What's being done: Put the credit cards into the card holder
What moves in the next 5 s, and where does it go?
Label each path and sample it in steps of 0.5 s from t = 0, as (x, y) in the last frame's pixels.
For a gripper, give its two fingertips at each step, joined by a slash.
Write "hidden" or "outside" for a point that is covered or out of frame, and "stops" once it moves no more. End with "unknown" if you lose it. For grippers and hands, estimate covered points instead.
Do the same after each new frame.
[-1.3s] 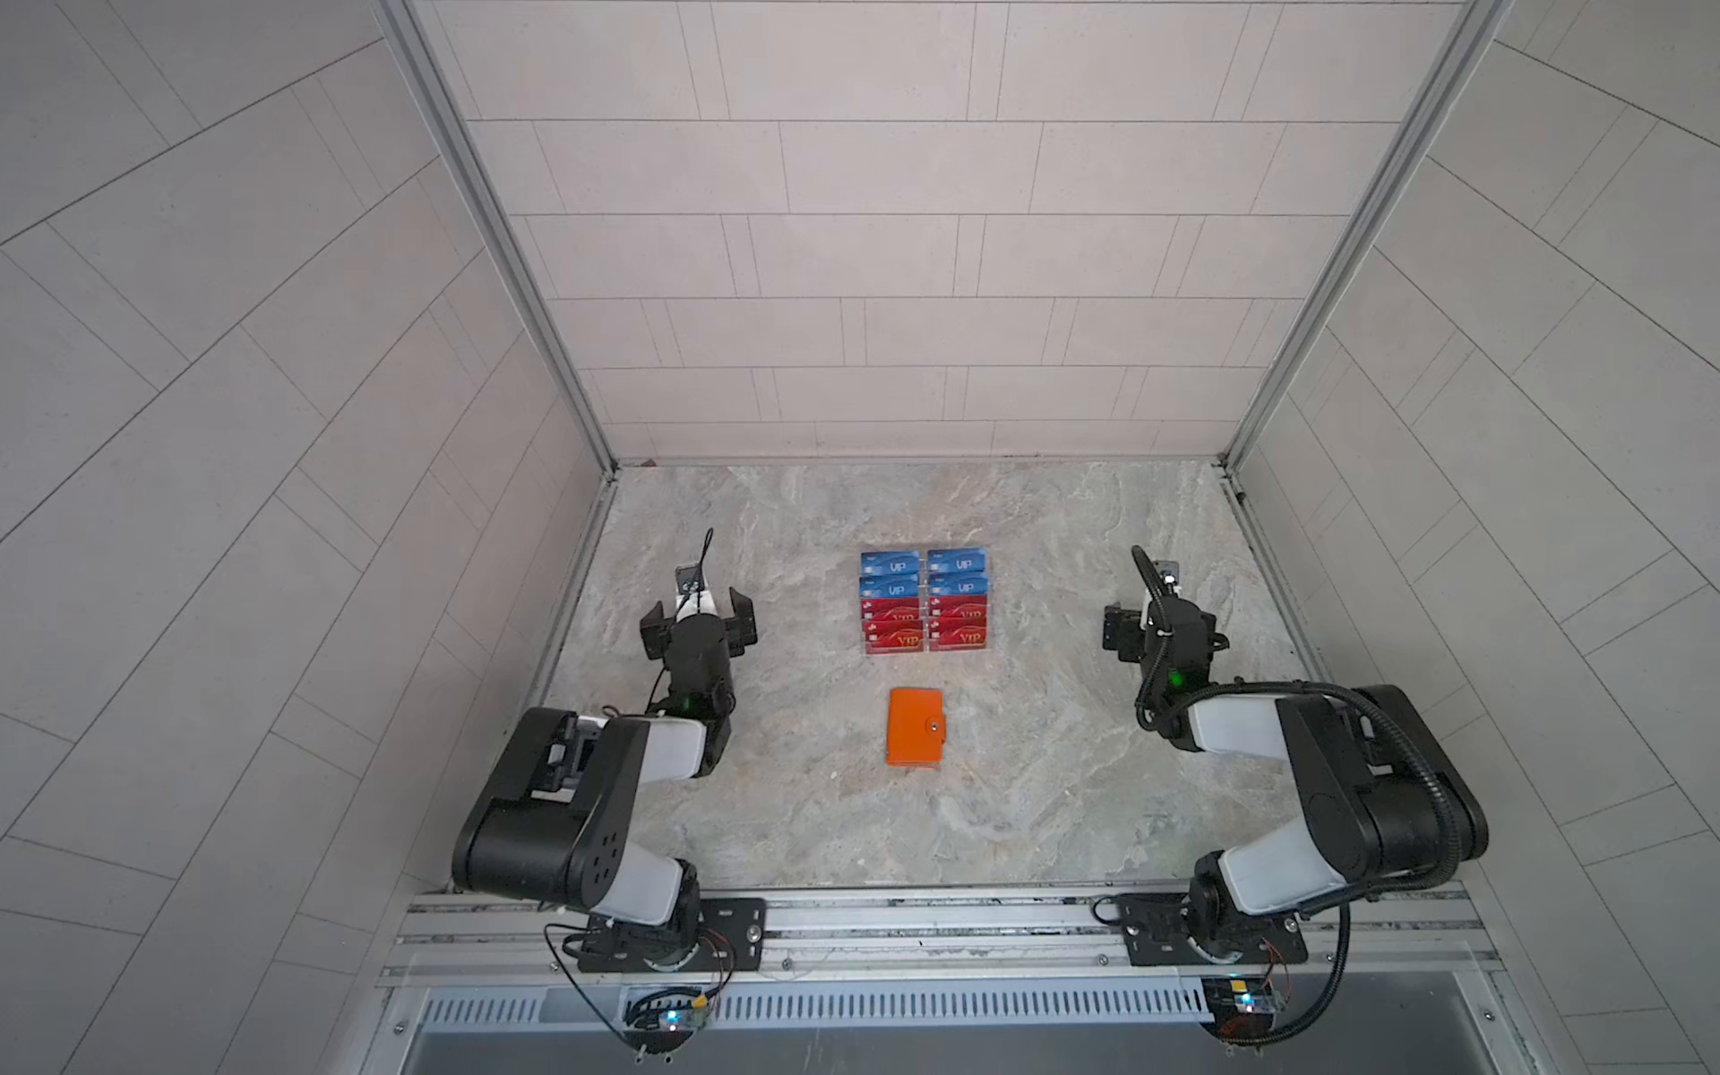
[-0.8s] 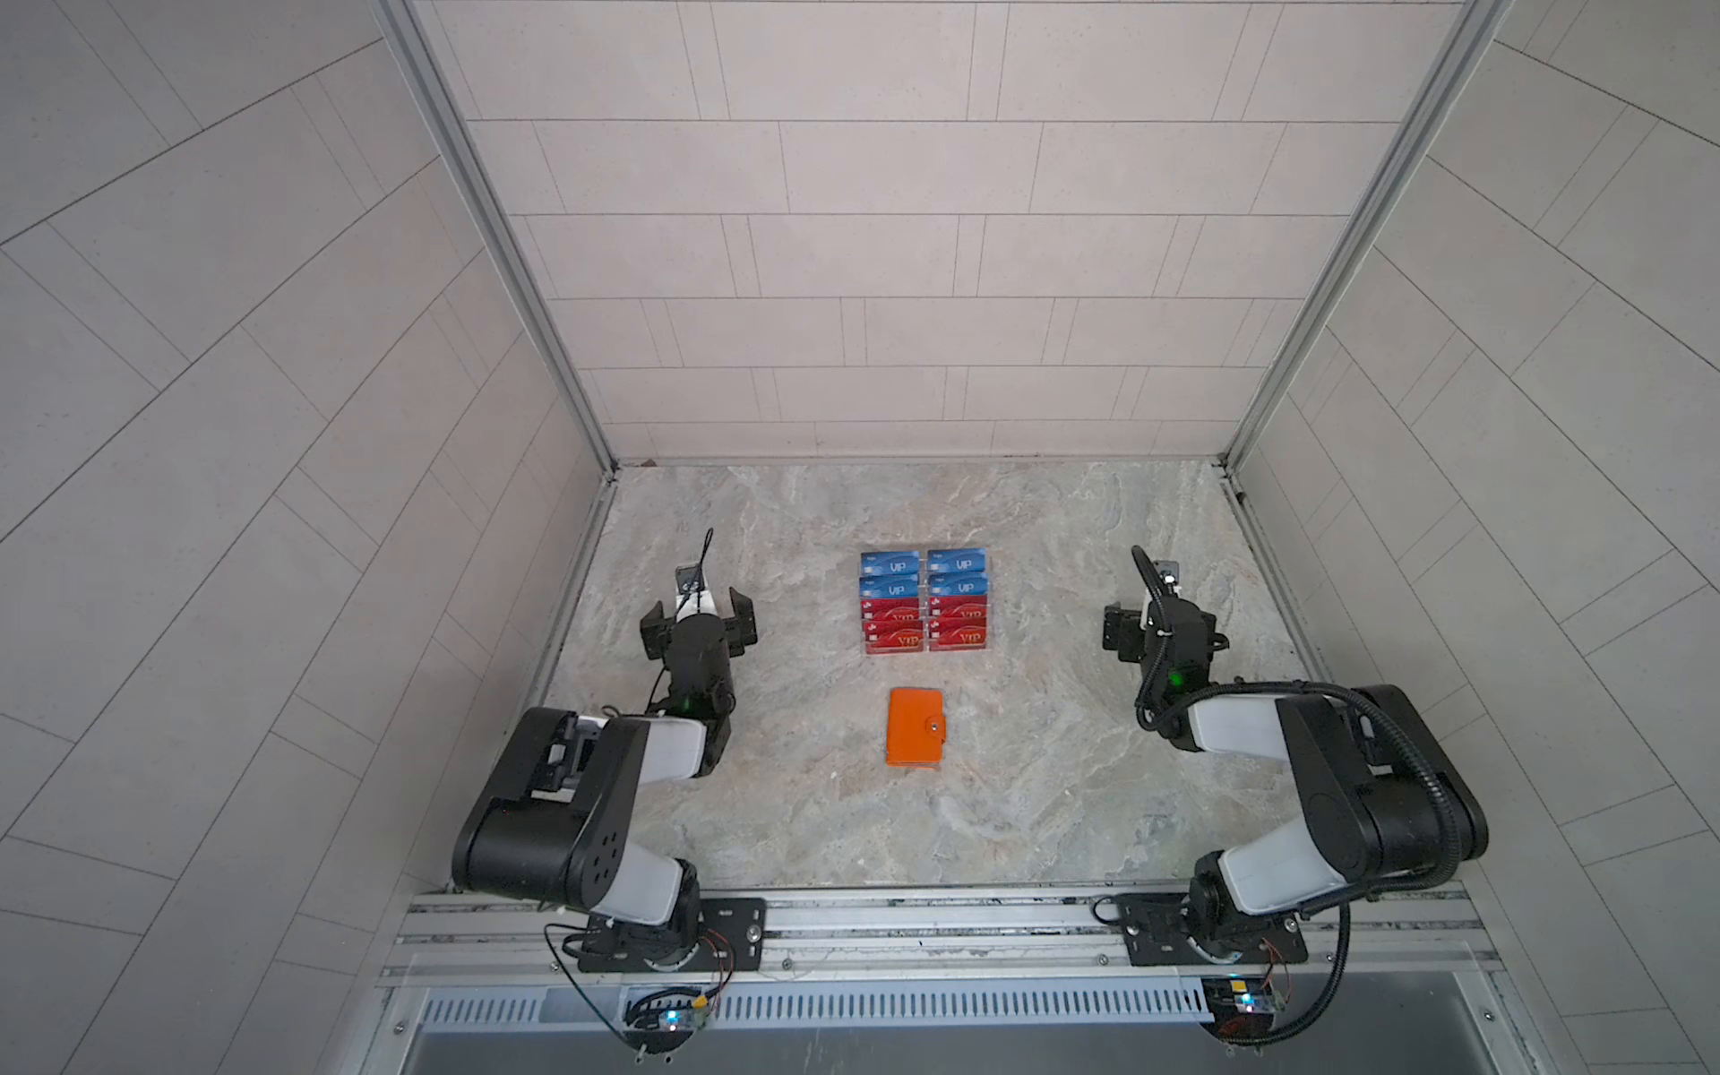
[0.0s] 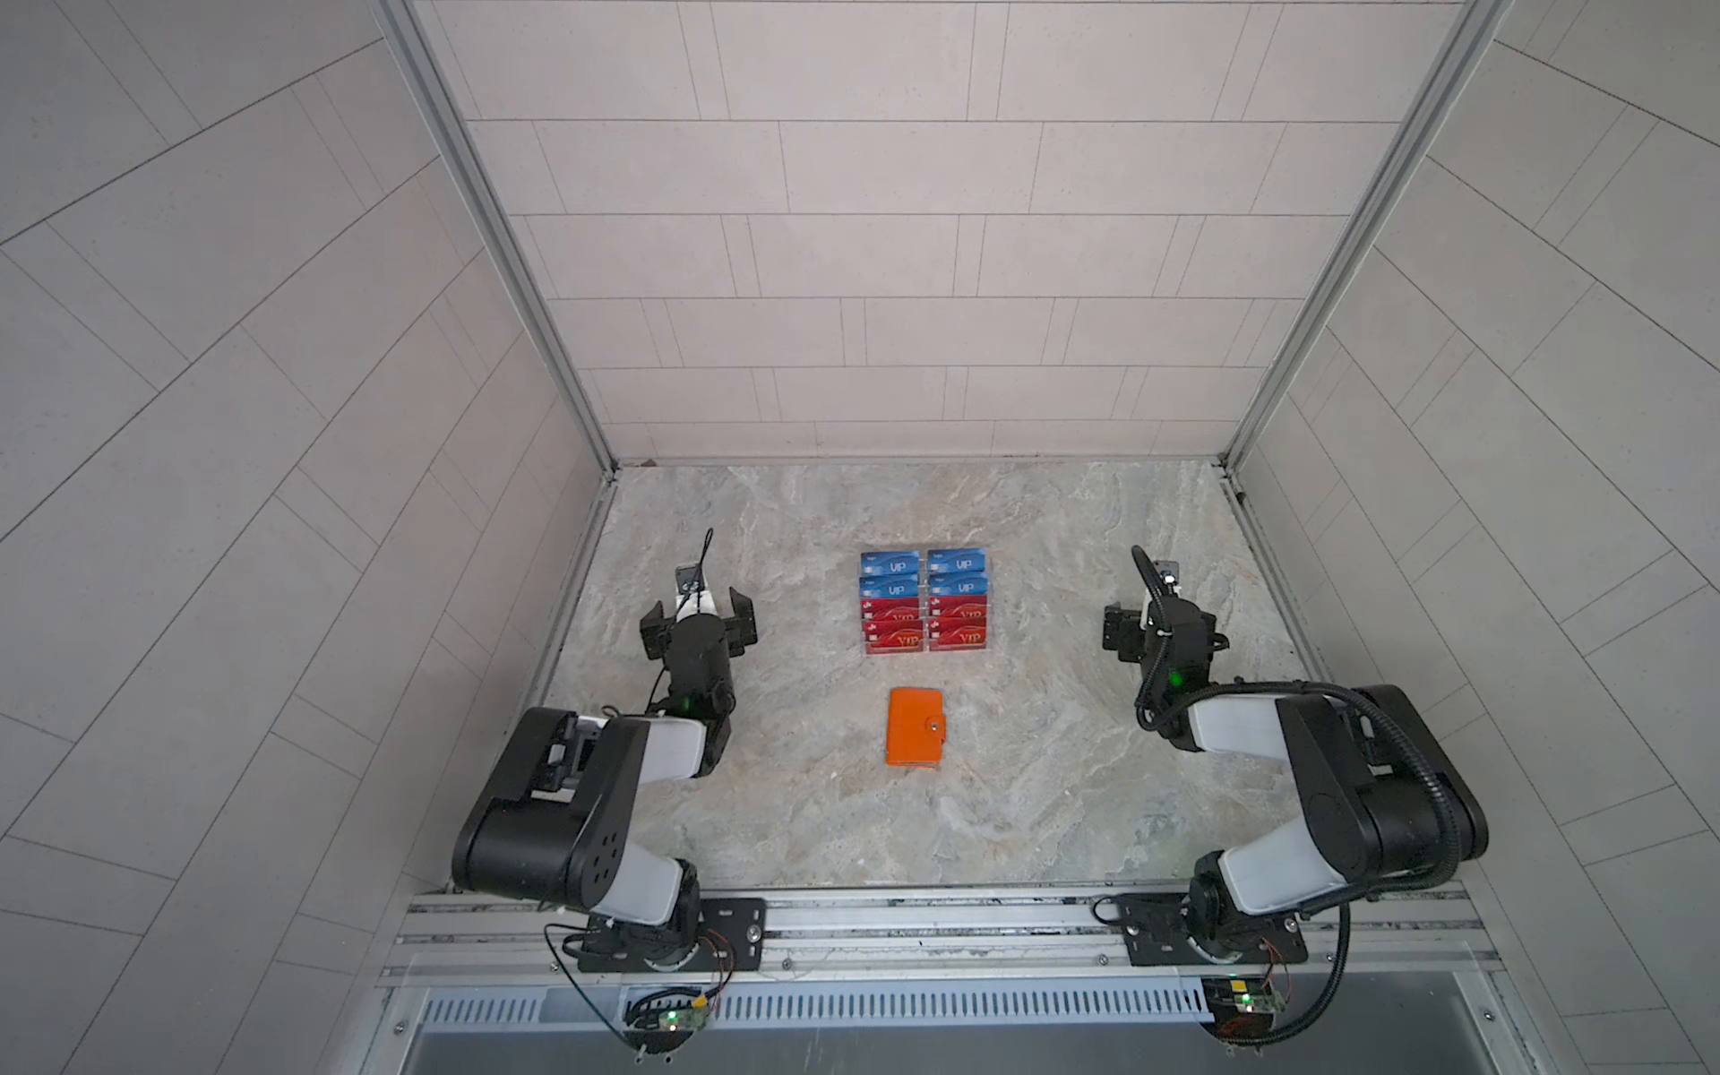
left gripper: (661, 602)/(731, 589) (736, 635)/(777, 629) (811, 668)/(823, 669) (881, 699)/(868, 707) (895, 705)/(876, 714) (908, 712)/(884, 720) (914, 713)/(889, 721) (920, 714)/(893, 722) (917, 710)/(900, 716) stops
right gripper: (1113, 605)/(1182, 607) (1055, 641)/(1107, 645) (998, 678)/(1031, 682) (946, 712)/(962, 718) (939, 716)/(955, 722) (933, 720)/(949, 726) (934, 720)/(949, 726) (935, 720)/(949, 726) (935, 719)/(949, 724) (938, 692)/(955, 700) (930, 687)/(949, 696)

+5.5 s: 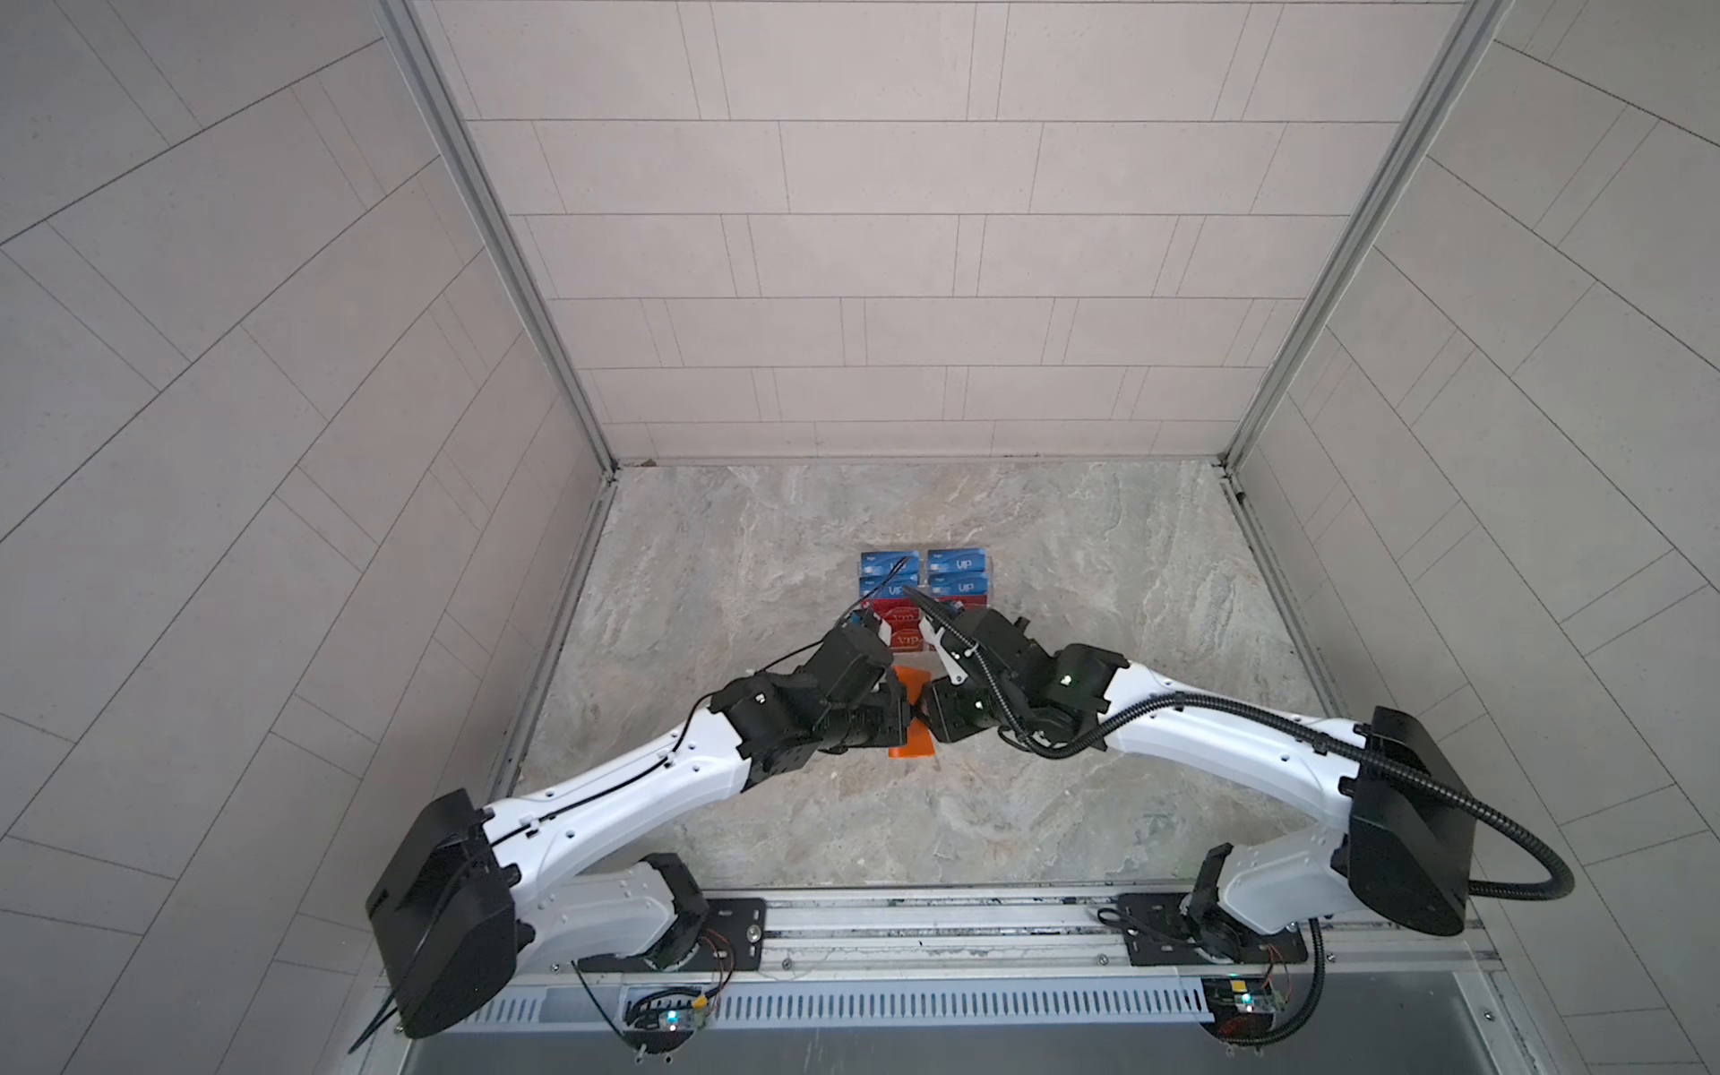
orange card holder: (911, 712) (908, 709) (908, 707) (920, 705) (931, 702) (946, 699) (957, 701) (968, 695) (972, 690) (966, 688) (953, 684)
left gripper: (908, 712)/(900, 715) (906, 709)/(900, 712) (908, 709)/(900, 712) (921, 706)/(913, 709) (934, 703)/(926, 705) (946, 699)/(938, 702) (957, 701)/(949, 704) (968, 695)/(960, 698) (972, 690)/(964, 693) (967, 671)/(958, 679) (963, 659)/(947, 671)
right gripper: (911, 707)/(933, 715) (908, 709)/(930, 718) (922, 707)/(938, 715) (938, 701)/(952, 708) (954, 695)/(966, 701) (972, 693)/(981, 699) (980, 696)/(988, 701) (994, 690)/(1000, 695) (1002, 685)/(1007, 692) (1000, 677)/(1004, 690) (981, 662)/(987, 679)

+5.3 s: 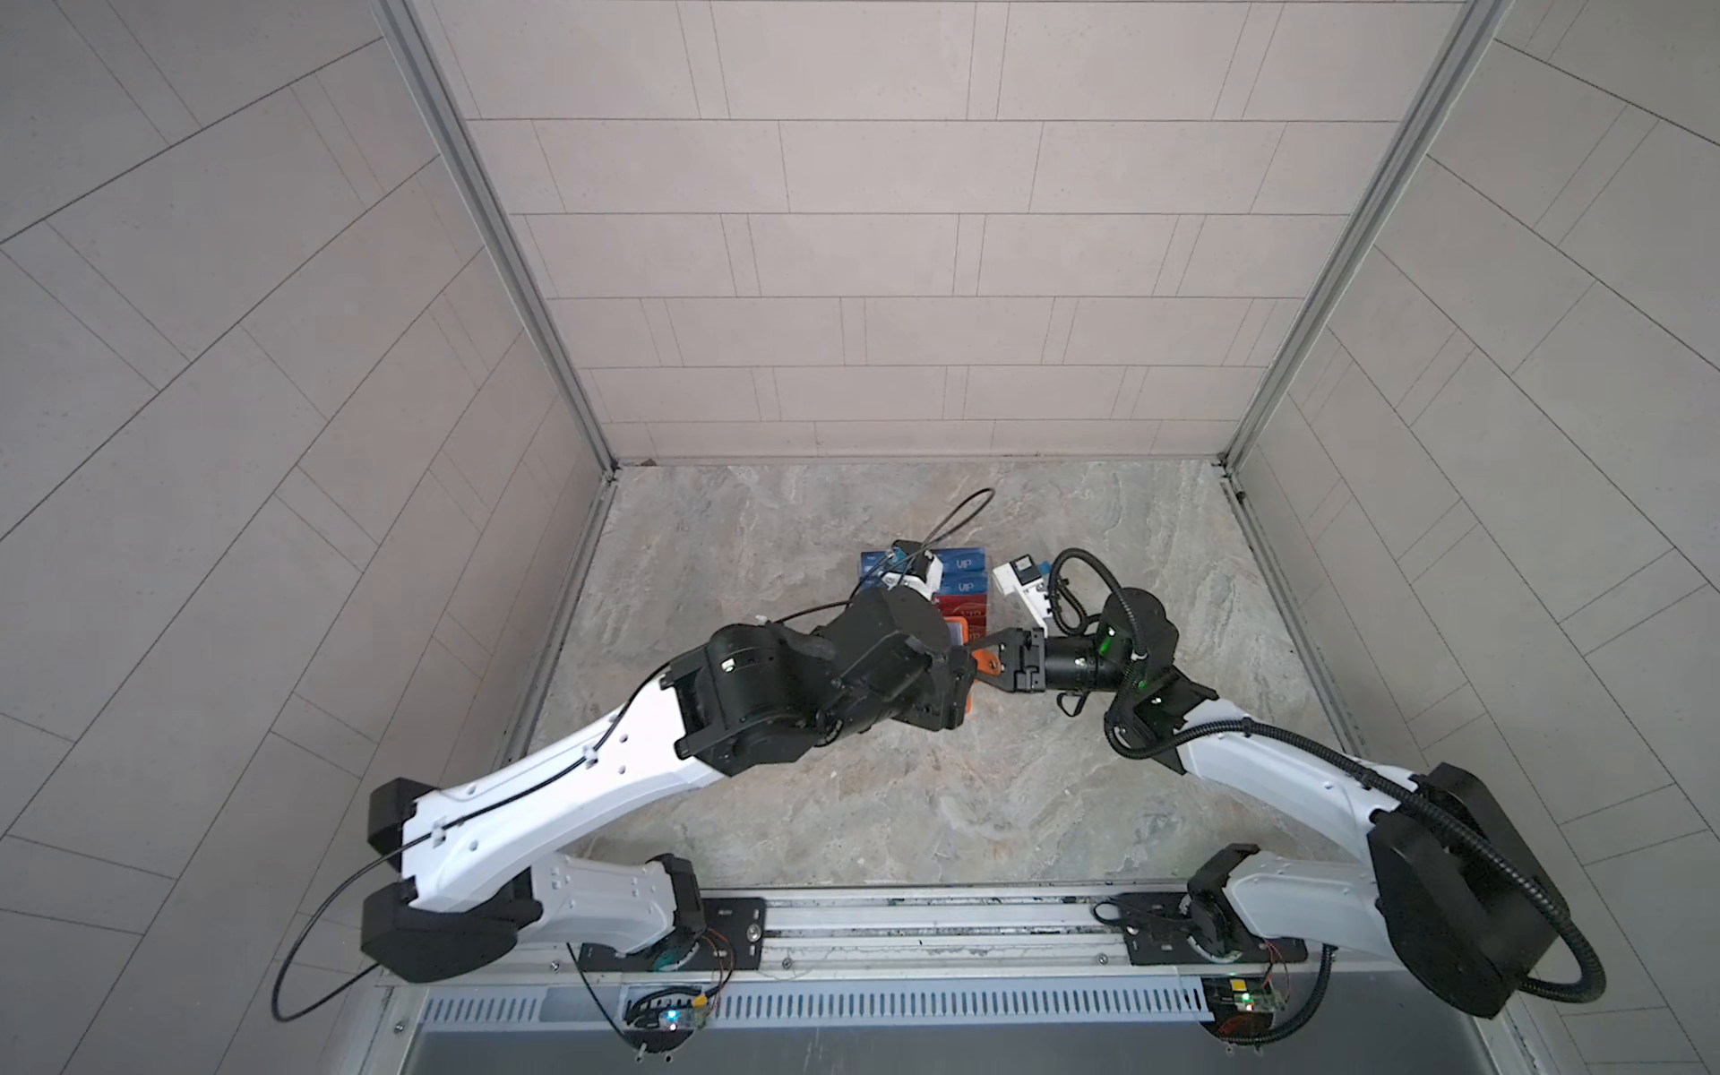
orange card holder: (946, 677) (936, 680) (926, 682) (912, 700) (913, 726) (922, 740) (918, 745) (910, 750) stops
left gripper: (967, 680)/(943, 685) (953, 682)/(930, 688) (938, 685)/(916, 690) (903, 700)/(890, 704) (901, 721)/(891, 724) (909, 728)/(894, 735) (899, 734)/(885, 741) (884, 741)/(872, 746) (868, 748)/(860, 751) (876, 743)/(866, 747) (879, 733)/(868, 739)
right gripper: (965, 650)/(976, 666) (964, 650)/(973, 666) (962, 650)/(971, 666) (947, 665)/(957, 673) (971, 684)/(978, 687) (948, 718)/(956, 721) (942, 735)/(950, 738) (944, 747)/(952, 749) (946, 758)/(954, 761) (921, 750)/(929, 753) (896, 748)/(904, 751)

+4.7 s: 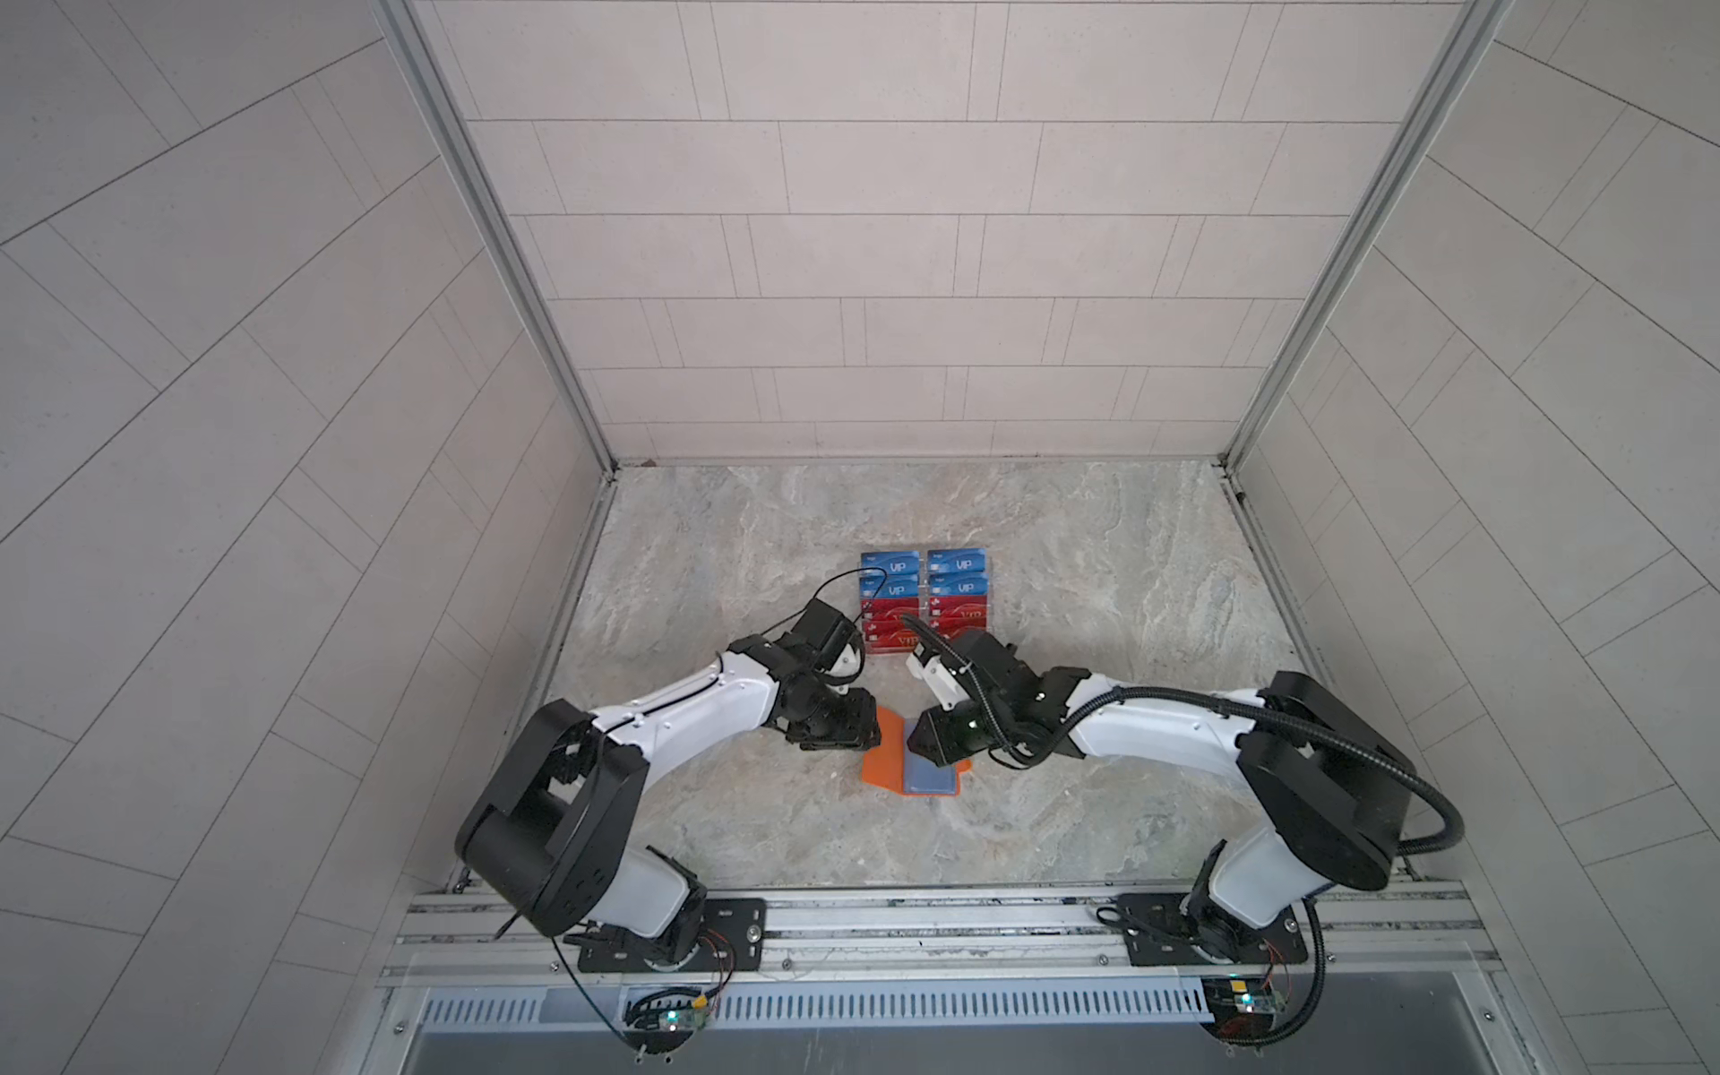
left gripper: (881, 739)/(871, 744) (877, 727)/(866, 735) (882, 734)/(871, 742) (888, 743)/(877, 751) (911, 737)/(895, 747) (923, 738)/(904, 748) (929, 739)/(908, 750) (933, 737)/(912, 750) (930, 740)/(915, 750) (921, 746)/(913, 752) (919, 751)/(911, 754)
right gripper: (906, 744)/(914, 747) (887, 752)/(895, 754) (921, 754)/(929, 757) (953, 754)/(959, 758) (944, 745)/(952, 750) stops

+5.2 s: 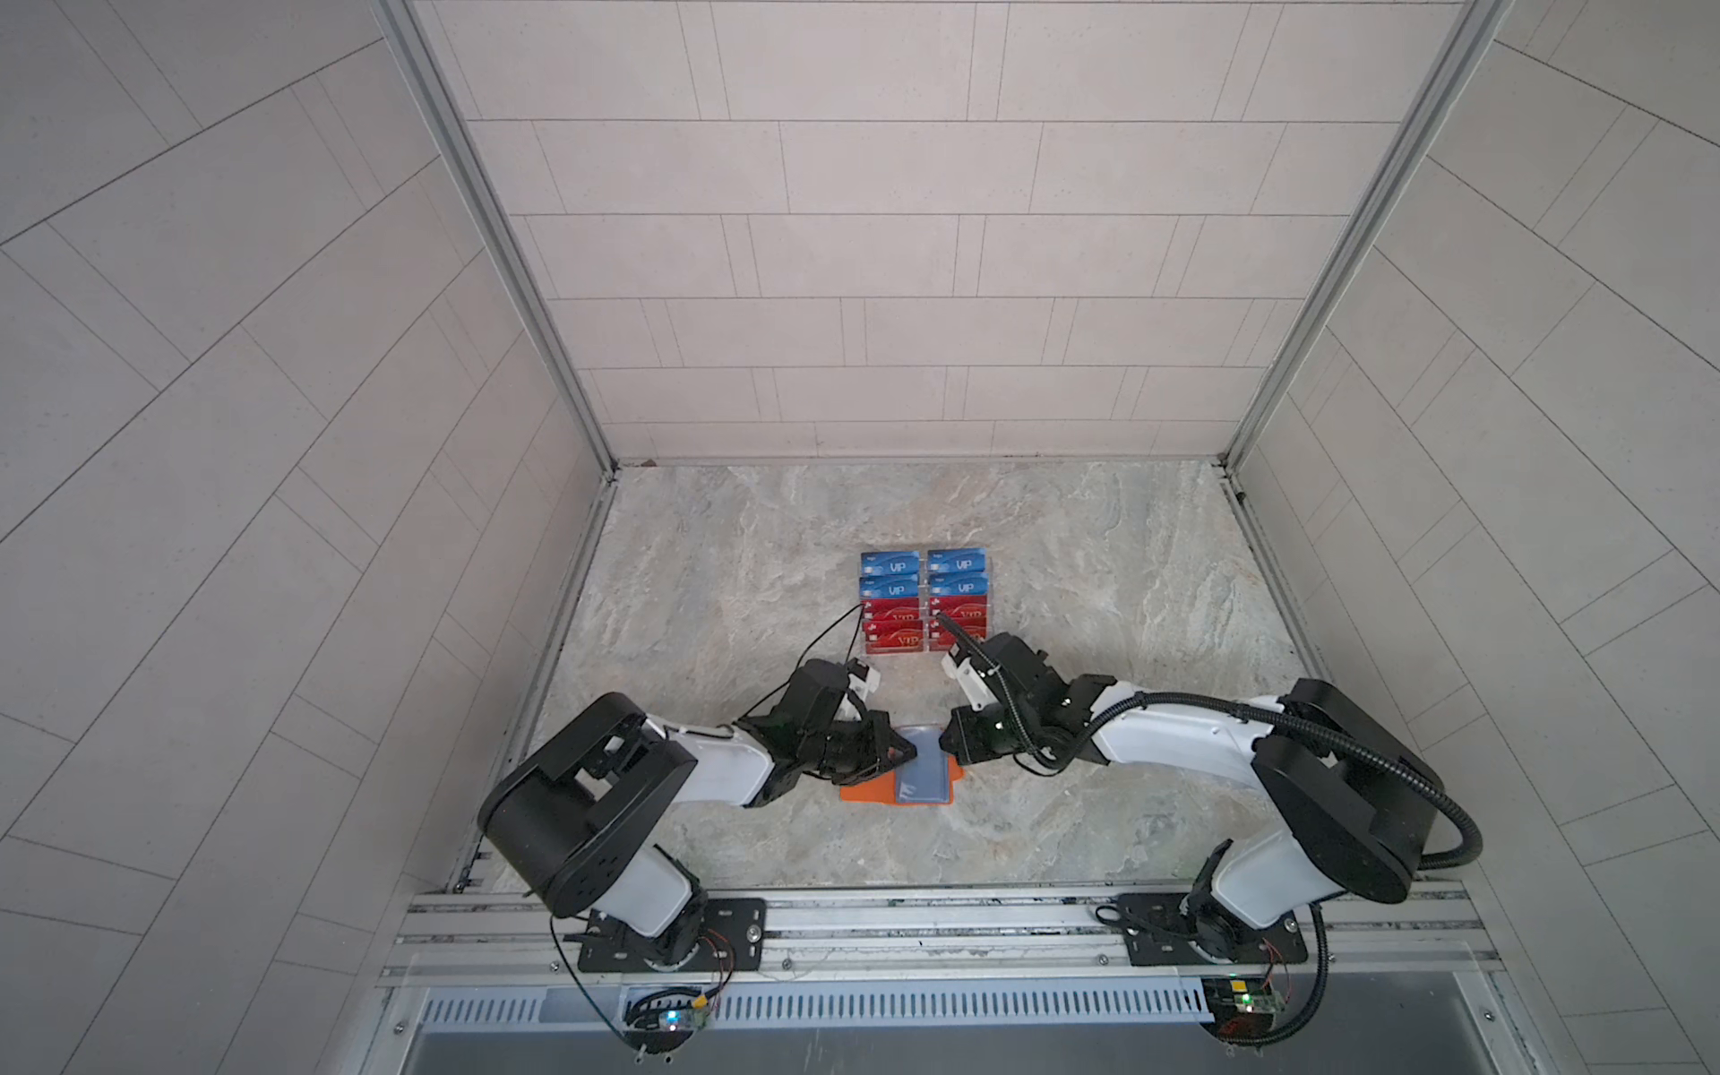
left gripper: (919, 752)/(911, 755) (914, 758)/(908, 761) (916, 755)/(908, 758) (921, 751)/(911, 756) (920, 733)/(907, 742) (905, 740)/(892, 750) (887, 756)/(875, 763) (869, 771)/(858, 777) (867, 760)/(855, 770) (873, 755)/(861, 766) (882, 758)/(873, 766)
right gripper: (938, 744)/(946, 747) (938, 742)/(946, 747) (935, 752)/(943, 755) (926, 757)/(934, 760) (916, 760)/(924, 763) (908, 759)/(916, 762) (901, 757)/(909, 760) (894, 756)/(902, 758) (896, 755)/(904, 758) (902, 735)/(910, 738) (910, 701)/(918, 706)

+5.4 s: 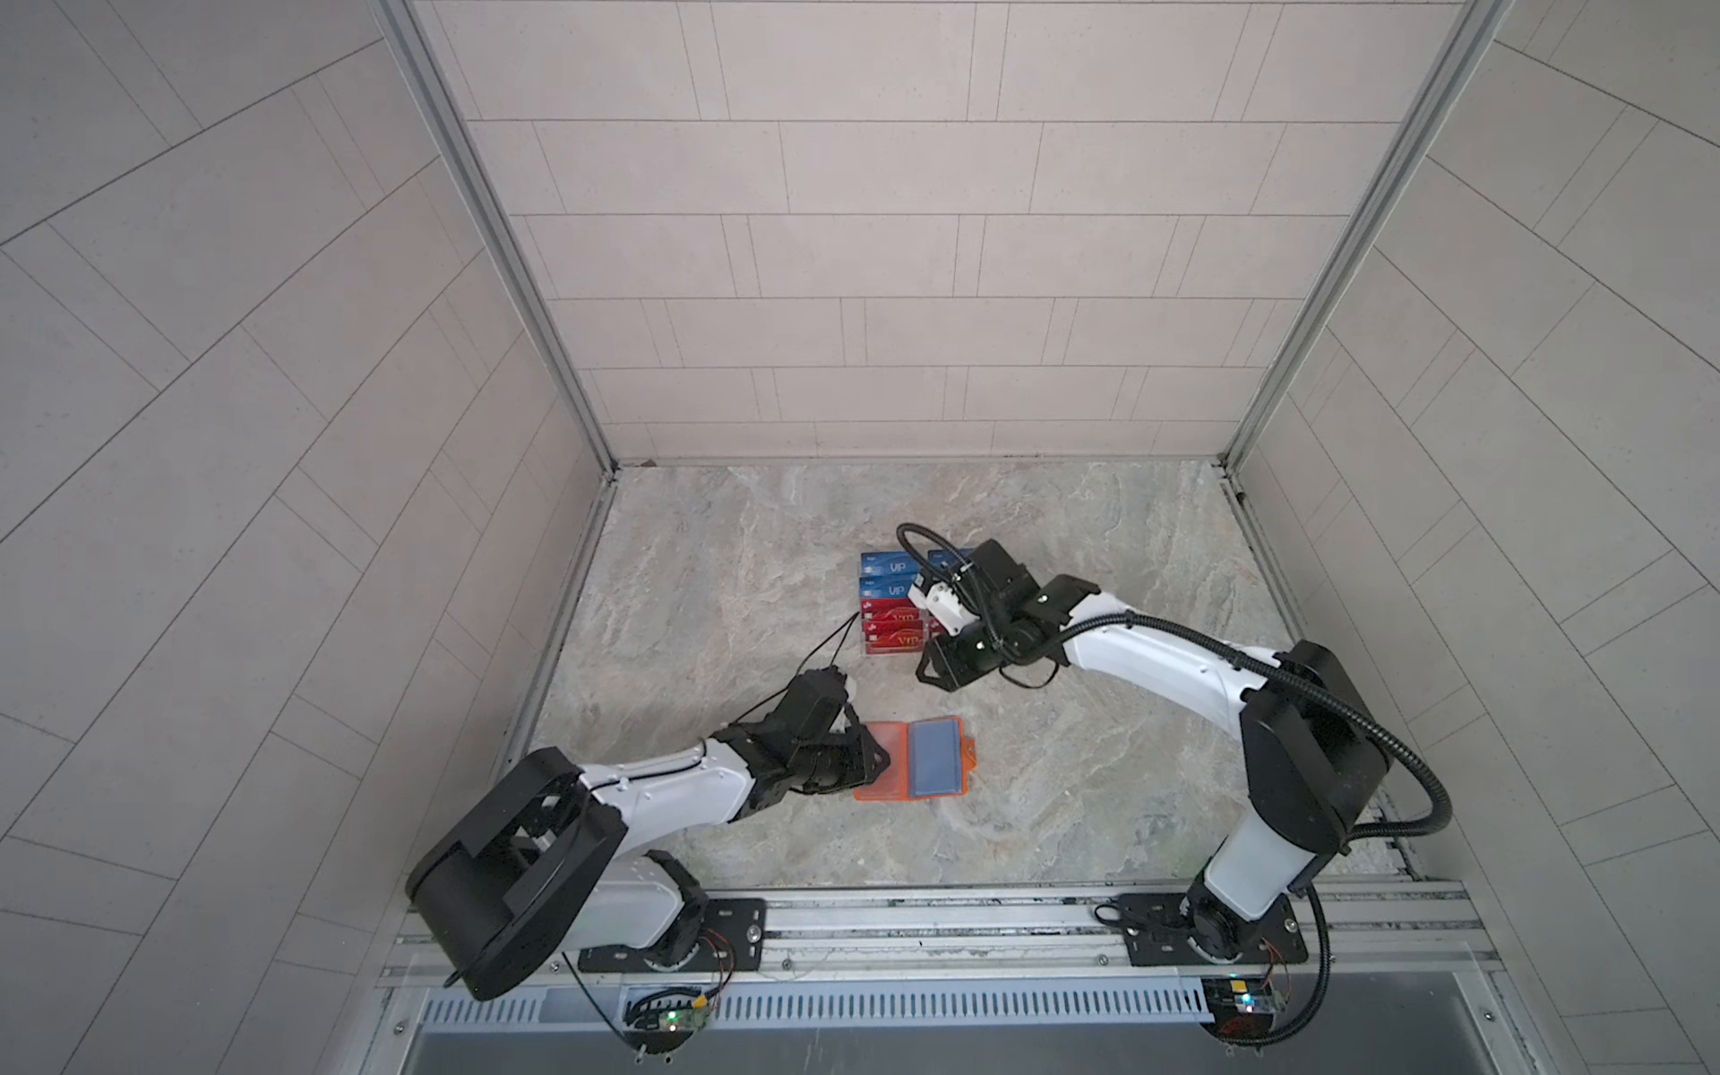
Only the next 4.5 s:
right gripper: (916, 675)/(924, 680) (929, 634)/(939, 642) (933, 615)/(946, 625) (935, 623)/(949, 632) stops

